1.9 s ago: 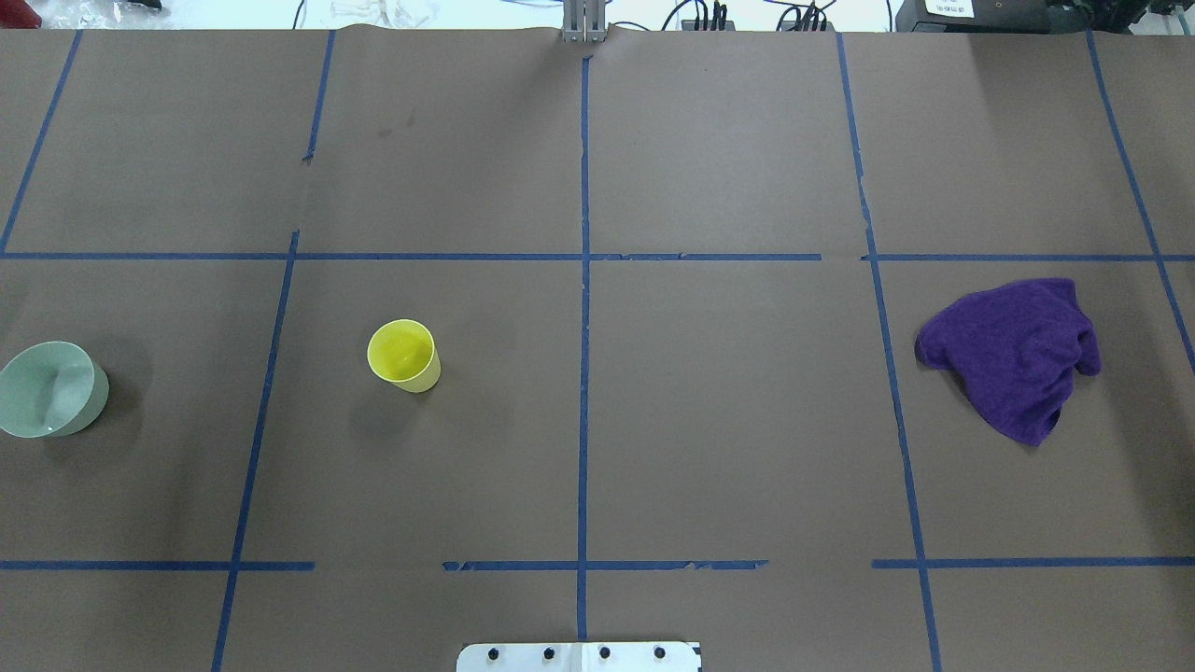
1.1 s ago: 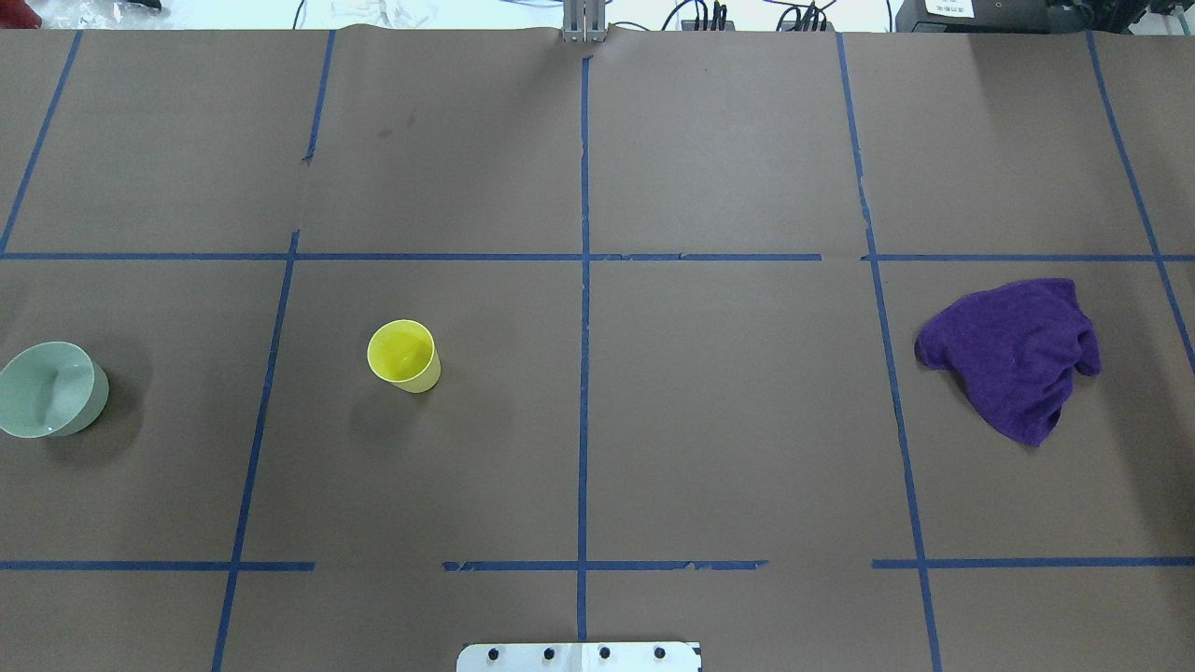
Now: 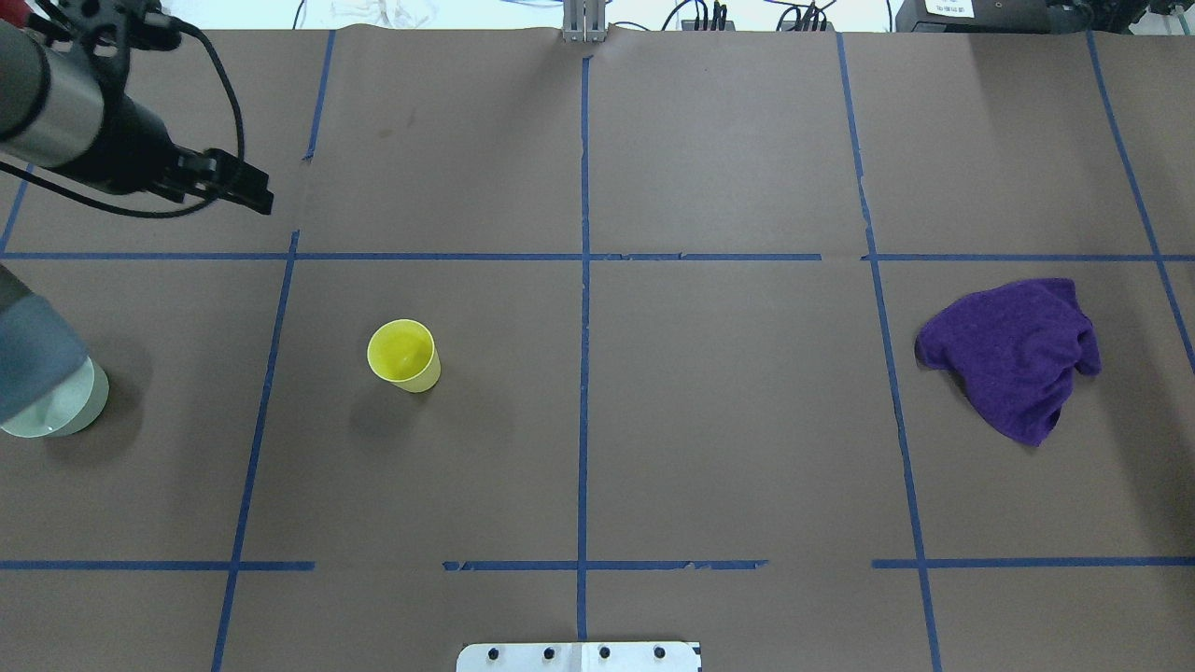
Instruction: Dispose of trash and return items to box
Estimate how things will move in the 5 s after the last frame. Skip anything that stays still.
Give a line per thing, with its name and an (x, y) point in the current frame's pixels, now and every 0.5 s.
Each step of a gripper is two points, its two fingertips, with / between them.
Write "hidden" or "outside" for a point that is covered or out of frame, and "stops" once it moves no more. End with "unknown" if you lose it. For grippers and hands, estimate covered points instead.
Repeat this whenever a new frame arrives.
yellow cup: (403, 355) (403, 355) (403, 355) (403, 355) (403, 355) (402, 347) (285, 220) (102, 122) (4, 82) hidden hidden
left gripper: (271, 196)/(267, 209) (372, 283)/(369, 301) (416, 327)/(412, 342) (412, 333)/(399, 348) (407, 336)/(396, 347) (399, 324)/(390, 337) (262, 205)/(256, 218) (90, 116)/(84, 127) outside outside outside
right gripper: outside outside outside outside outside outside outside outside (1087, 275)/(1078, 299) (1044, 311)/(1039, 331) (1055, 318)/(1051, 332)

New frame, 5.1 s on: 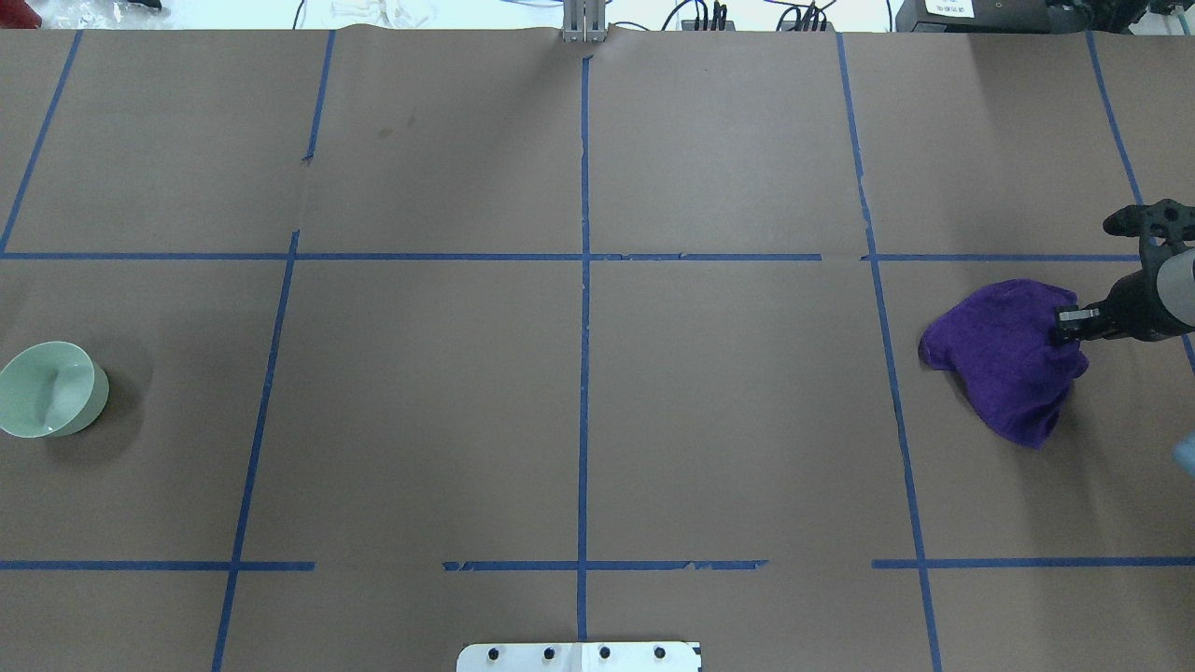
purple cloth: (1010, 355) (1052, 320) (1124, 259) (1165, 230) hidden hidden hidden hidden hidden hidden hidden
right gripper: (1057, 319)/(1053, 332) (1098, 273)/(1094, 288) (1156, 226)/(1154, 241) outside outside outside outside outside outside outside outside

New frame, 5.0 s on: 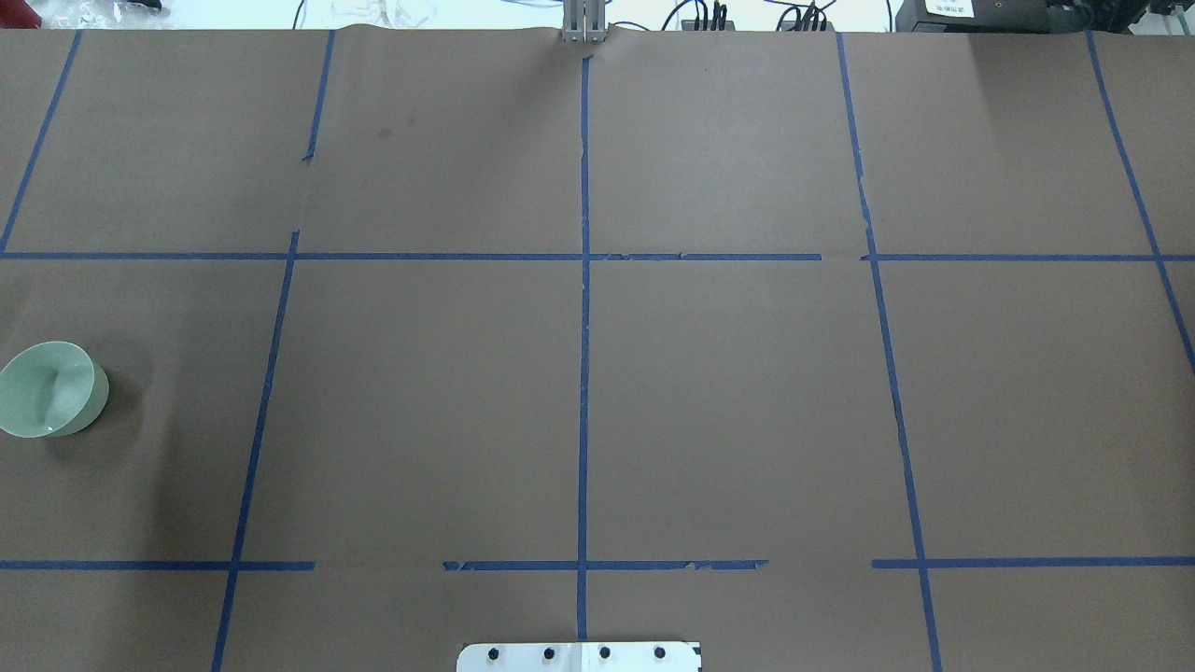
pale green bowl: (50, 390) (50, 390) (52, 391) (55, 392) (56, 398) (53, 389) (42, 333) (35, 299) hidden hidden hidden
left gripper: outside (22, 368)/(4, 373) (24, 375)/(7, 381) (27, 383)/(11, 389) (29, 394)/(14, 400) (32, 403)/(17, 409) outside outside outside outside outside

